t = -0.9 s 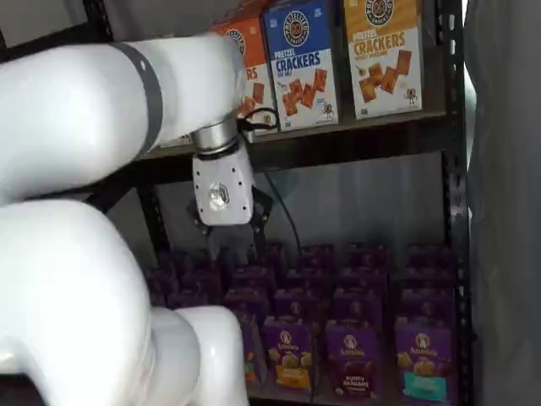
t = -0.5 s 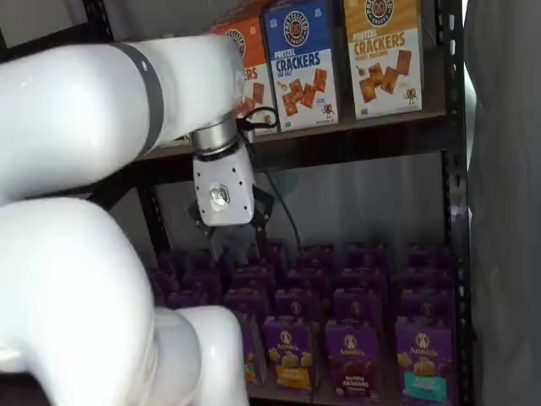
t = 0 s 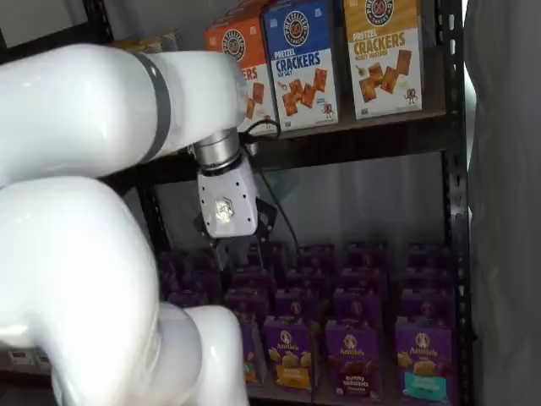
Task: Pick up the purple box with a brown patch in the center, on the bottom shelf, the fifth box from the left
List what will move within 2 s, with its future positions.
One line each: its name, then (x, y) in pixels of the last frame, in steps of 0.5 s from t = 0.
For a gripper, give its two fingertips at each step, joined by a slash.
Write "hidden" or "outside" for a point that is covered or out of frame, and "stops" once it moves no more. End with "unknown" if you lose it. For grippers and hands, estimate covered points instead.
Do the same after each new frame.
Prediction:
gripper: (225, 262)/(266, 259) (234, 279)/(272, 276) (244, 296)/(282, 295) (261, 313)/(298, 311) (275, 327)/(310, 326)

